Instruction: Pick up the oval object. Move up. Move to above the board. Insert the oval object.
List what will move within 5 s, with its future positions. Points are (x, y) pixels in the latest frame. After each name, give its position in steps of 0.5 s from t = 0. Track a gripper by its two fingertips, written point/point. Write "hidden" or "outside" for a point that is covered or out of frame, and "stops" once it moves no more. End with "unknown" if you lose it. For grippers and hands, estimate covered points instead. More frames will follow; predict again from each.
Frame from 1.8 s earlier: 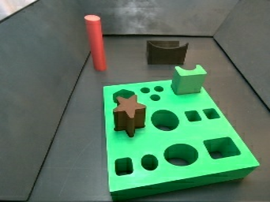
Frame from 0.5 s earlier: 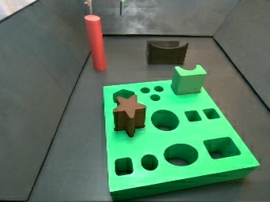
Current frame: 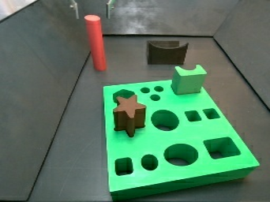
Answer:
red oval peg: (96, 43) (96, 43) (96, 43) (96, 43) (96, 44) (96, 41) (96, 32) (94, 19) (92, 9) hidden hidden
gripper: (108, 18)/(81, 19) (103, 20)/(76, 21) (103, 24)/(75, 27) (104, 39)/(89, 42) (102, 40)/(90, 43) (103, 40)/(91, 42) (102, 29)/(90, 31) (99, 12)/(87, 14) outside outside outside

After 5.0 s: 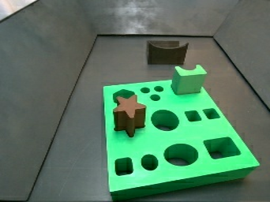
red oval peg: hidden hidden hidden (125, 4) (129, 6) (130, 8) (131, 10) (134, 13) (138, 16) (146, 22) (164, 29)

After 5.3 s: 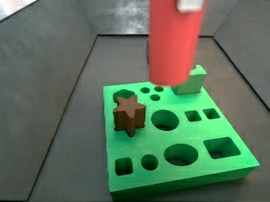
red oval peg: (175, 34) (194, 49) (199, 54) (204, 60) (207, 64) (210, 65) (199, 77) hidden hidden hidden hidden
green board with shaped holes: (170, 137) (170, 137) (168, 134) (167, 131) (167, 129) (168, 129) (169, 133) (170, 137) stops
brown star peg: (130, 115) (130, 115) (128, 113) (127, 111) (127, 109) (128, 108) (129, 112) hidden hidden (130, 115) (130, 115)
green arch block: (189, 81) hidden hidden hidden (185, 74) (187, 73) hidden hidden hidden hidden hidden
gripper: (188, 8)/outside (214, 53)/(196, 36) (226, 82)/(205, 63) (224, 83)/(203, 65) (225, 86)/(204, 68) (224, 86)/(204, 68) (201, 101)/(186, 83) (200, 119)/(185, 99) (212, 136)/(194, 114) (209, 127)/(191, 107) (208, 131)/(192, 110)

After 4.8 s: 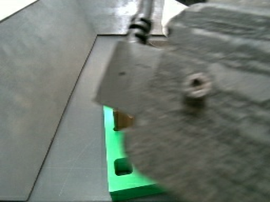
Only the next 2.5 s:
green board with shaped holes: (170, 137) (170, 137) (170, 137) (170, 137) (170, 137) (174, 140)
gripper: (208, 130)/(191, 109) (211, 132)/(196, 110) (226, 141)/(209, 117) (210, 131)/(196, 109) (192, 139)/(182, 116) (202, 161)/(192, 138)

